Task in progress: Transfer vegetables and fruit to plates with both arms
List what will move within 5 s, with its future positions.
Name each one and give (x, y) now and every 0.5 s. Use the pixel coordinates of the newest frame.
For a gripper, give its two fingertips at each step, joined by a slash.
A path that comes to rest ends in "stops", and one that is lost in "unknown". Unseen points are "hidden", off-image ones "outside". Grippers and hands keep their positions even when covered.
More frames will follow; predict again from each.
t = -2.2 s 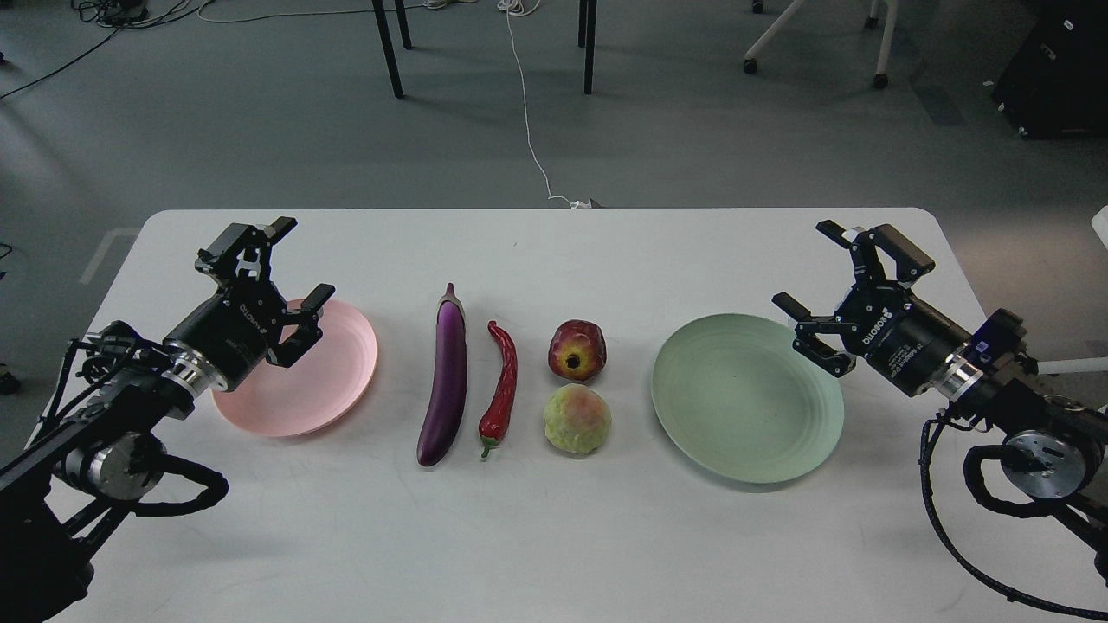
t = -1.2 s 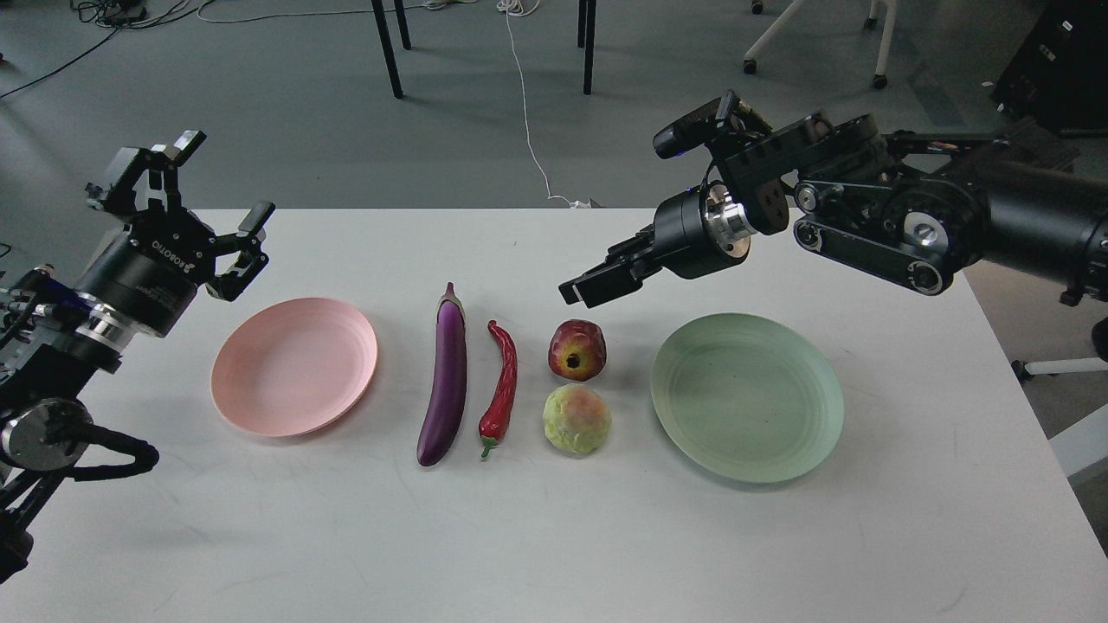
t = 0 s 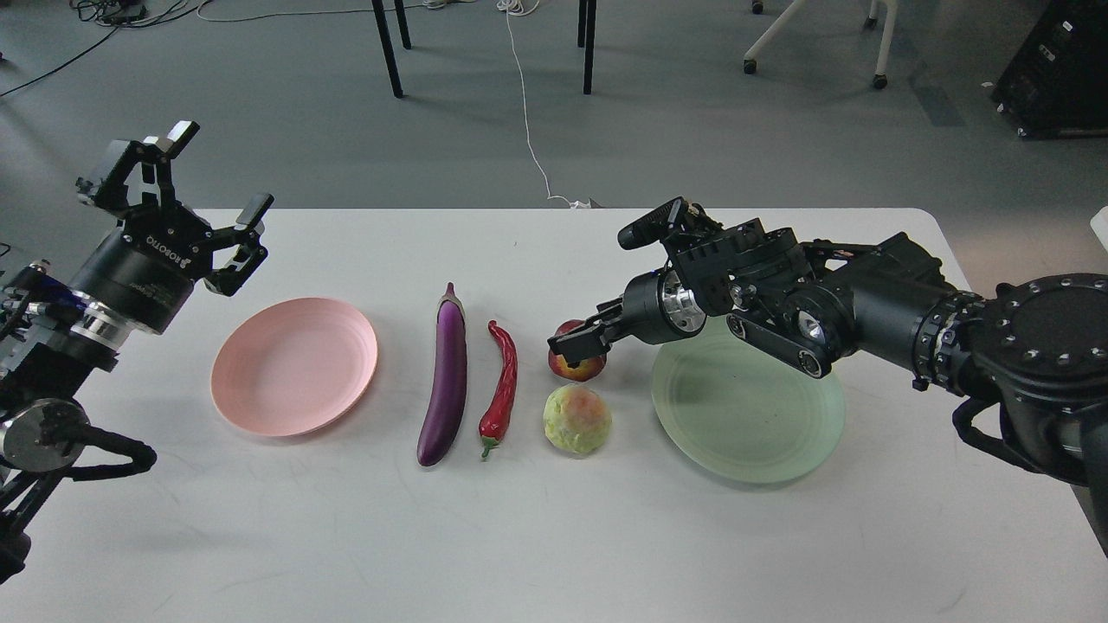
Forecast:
dark red pomegranate: (576, 350) (576, 350) (614, 335) (665, 315) (716, 295) (765, 337) (776, 358) (777, 352) (784, 361) (786, 372) hidden
green-pink peach: (576, 421) (576, 421) (576, 421) (576, 421) (576, 421) (576, 421) (576, 421) (576, 421) (576, 421) (576, 421) (628, 409)
robot's left gripper: (202, 125)/(275, 193) (193, 126)/(268, 194) (185, 130)/(262, 196) (179, 128)/(257, 195) (176, 117)/(257, 185) stops
robot's right gripper: (559, 352)/(605, 320) (553, 353)/(597, 328) (572, 360)/(595, 346) (560, 328)/(580, 315) (702, 304)/(722, 286) (763, 367)/(802, 332) (723, 338)/(763, 295) (612, 409)/(644, 357) (558, 439)/(588, 385) (560, 440)/(579, 406) (600, 388)/(614, 365)

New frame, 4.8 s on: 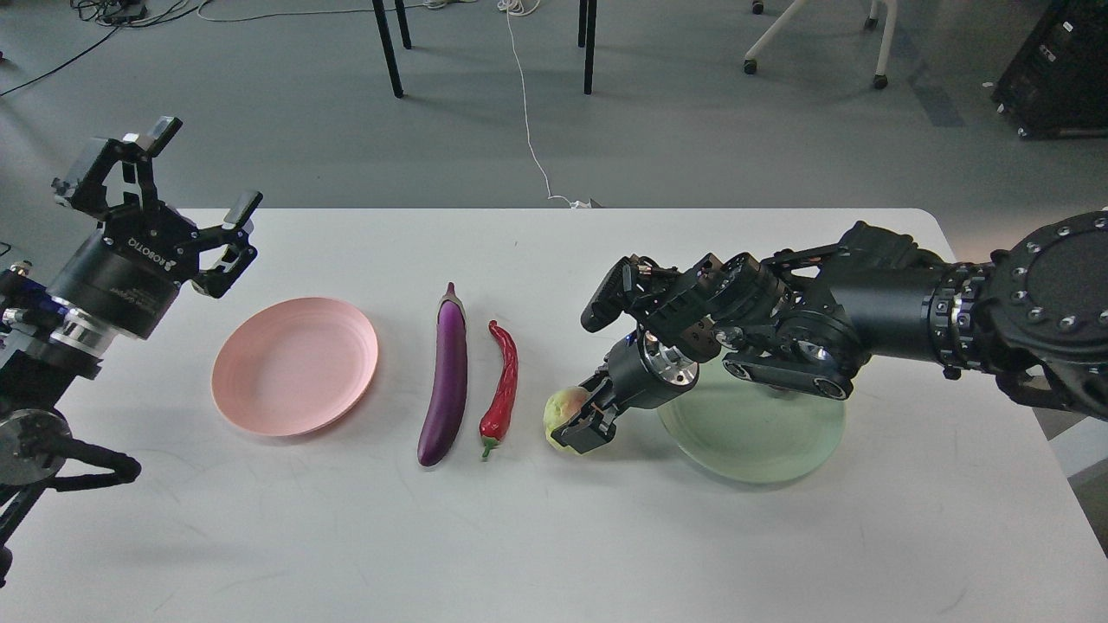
green-pink peach: (576, 421) (680, 398) (710, 391) (702, 357) (692, 351) stops
purple eggplant: (445, 377) (445, 377) (445, 377) (445, 377) (445, 377) (445, 377) (445, 377) (445, 377) (437, 372) (436, 330) (279, 334)
robot's left gripper: (185, 121)/(264, 190) (183, 118)/(263, 187) (193, 118)/(271, 188) (268, 128)/(312, 196) (461, 317)/(415, 307) (498, 345)/(446, 330) (477, 347)/(425, 334) (483, 366)/(435, 353) (472, 363)/(457, 359) (476, 320)/(461, 317) (335, 312)/(309, 311)
robot's right gripper: (569, 436)/(582, 412) (683, 376)/(699, 352) (731, 409)/(766, 364) (719, 178)/(740, 222) (851, 194)/(817, 259) stops

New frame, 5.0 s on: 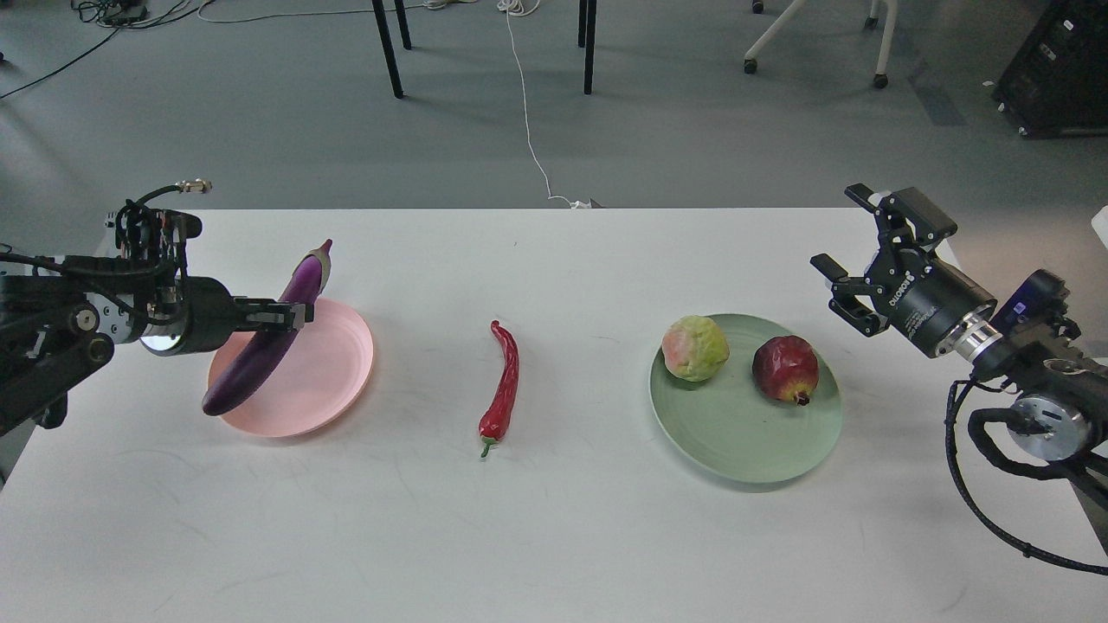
purple eggplant: (272, 334) (294, 365) stops
red chili pepper: (500, 388) (500, 388) (500, 388) (500, 388) (500, 388) (484, 378) (443, 353) (340, 357) (324, 377) stops
robot's left gripper: (331, 315)/(304, 314) (306, 332)/(248, 332) (480, 290)/(427, 273) (561, 374)/(508, 348) (538, 389)/(484, 368) (522, 398)/(512, 394) (513, 385)/(508, 383) (363, 369)/(351, 365) (361, 376)/(303, 357) (411, 152)/(413, 220) unknown
robot's right gripper: (852, 194)/(818, 259) (855, 194)/(820, 259) (857, 194)/(822, 258) (861, 193)/(826, 258) (861, 193)/(827, 258) (863, 191)/(828, 256) (864, 191)/(829, 255) (866, 198)/(831, 262) (866, 197)/(831, 262) (874, 167)/(831, 233) unknown

